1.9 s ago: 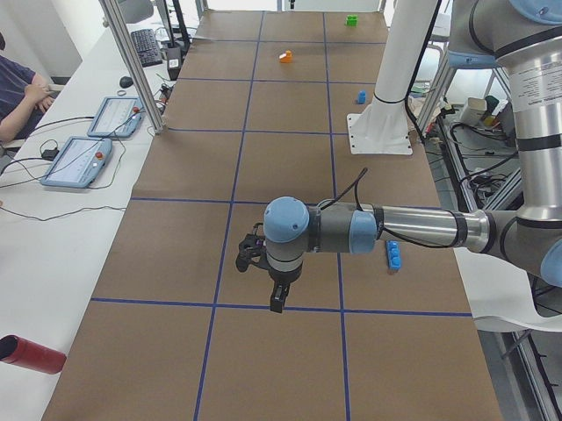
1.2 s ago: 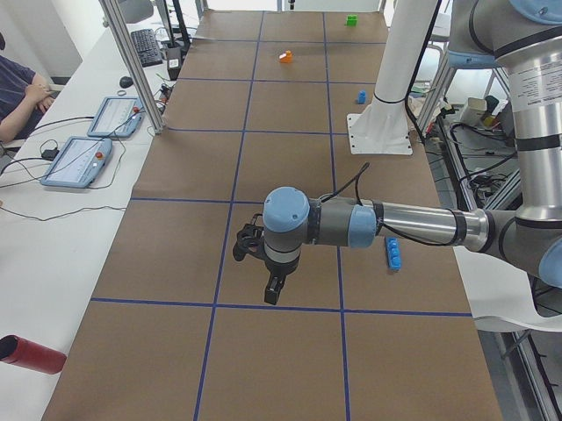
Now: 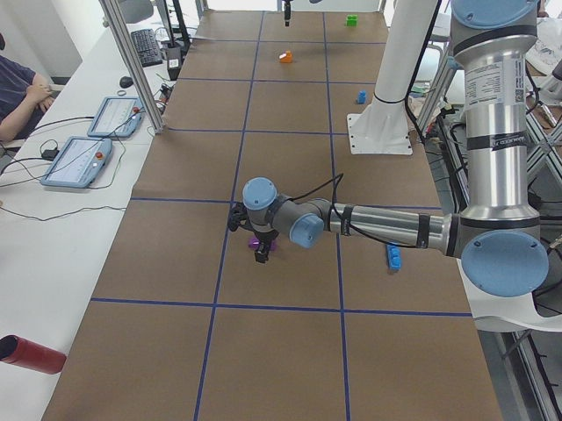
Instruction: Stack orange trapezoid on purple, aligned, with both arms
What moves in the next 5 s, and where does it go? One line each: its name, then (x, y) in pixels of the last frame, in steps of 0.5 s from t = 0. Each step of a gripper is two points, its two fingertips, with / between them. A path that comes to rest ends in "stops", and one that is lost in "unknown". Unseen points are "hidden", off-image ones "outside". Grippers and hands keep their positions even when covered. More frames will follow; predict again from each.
purple trapezoid block: (262, 243) (262, 242) (262, 241) (260, 235) (258, 213) (264, 178) (270, 148) (277, 132) stops
robot's left gripper: (265, 259)/(275, 235) (271, 251)/(276, 229) (268, 249)/(273, 229) (267, 241)/(270, 233) (261, 218)/(263, 210) (265, 179)/(266, 172) (278, 148)/(279, 142) (282, 134)/(283, 129) stops

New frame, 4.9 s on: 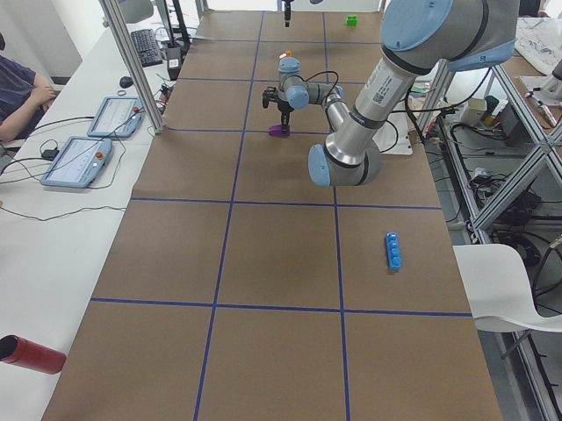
orange trapezoid block: (285, 57) (285, 57) (285, 57) (285, 57) (285, 57) (285, 57) (285, 58) (284, 59) (281, 60) (279, 60) (273, 68)
robot's left gripper: (285, 133)/(285, 128) (285, 133)/(286, 127) (285, 134)/(286, 123) (285, 129)/(287, 115) (288, 150)/(296, 134) (280, 172)/(292, 154) (279, 173)/(291, 155) (280, 172)/(291, 154) (280, 173)/(291, 155) (280, 173)/(291, 155) (281, 181)/(292, 163)
robot's right gripper: (286, 26)/(285, 19) (286, 26)/(285, 19) (286, 26)/(285, 19) (287, 29)/(286, 22) (287, 38)/(287, 31) (285, 51)/(286, 44) (283, 57)/(284, 50) (285, 59)/(286, 52) (285, 58)/(285, 54) (280, 60)/(280, 57) (272, 65)/(272, 62)

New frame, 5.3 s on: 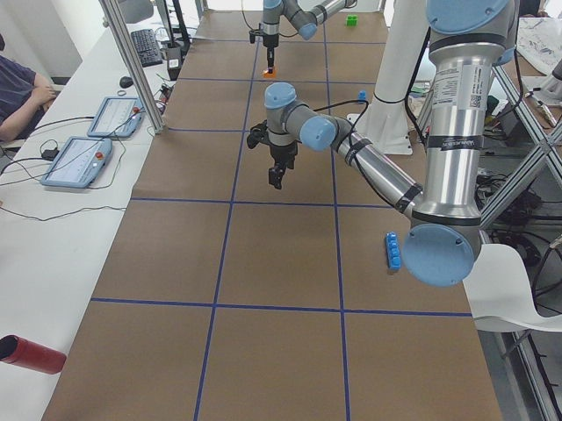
orange trapezoid block: (270, 73) hidden hidden hidden hidden hidden hidden hidden hidden hidden (285, 121)
robot's left gripper: (279, 188)/(290, 170) (274, 204)/(288, 185) (275, 204)/(288, 185) (274, 205)/(288, 186) (274, 206)/(287, 187) (274, 207)/(287, 188) (273, 208)/(287, 188) (273, 209)/(286, 189) (273, 209)/(286, 189) (274, 213)/(285, 193) (263, 240)/(272, 216)
robot's right gripper: (270, 72)/(269, 69) (277, 97)/(277, 94) (280, 114)/(281, 110) (282, 118)/(283, 114) (283, 118)/(284, 114) (282, 120)/(283, 116) (282, 121)/(283, 117) (284, 125)/(285, 120) (285, 127)/(286, 122) (276, 118)/(279, 107) (262, 89)/(266, 78)

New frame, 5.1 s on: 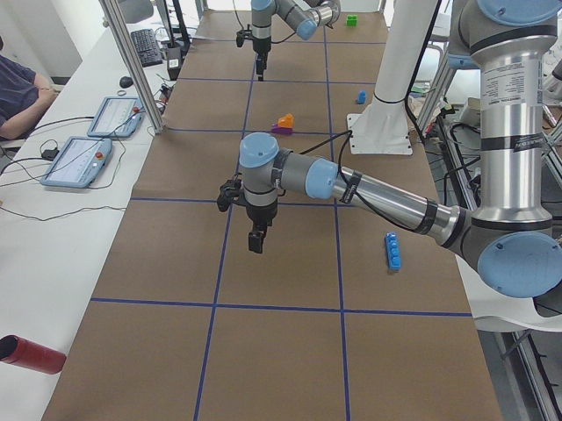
robot's left gripper: (259, 251)/(269, 226) (272, 285)/(280, 256) (274, 284)/(282, 254) (275, 284)/(283, 254) (275, 285)/(283, 256) (276, 286)/(283, 256) (276, 286)/(284, 256) (277, 287)/(285, 257) stops
robot's right gripper: (260, 80)/(263, 69) (258, 45)/(258, 36) (267, 11)/(264, 3) outside outside outside (278, 3)/outside stops

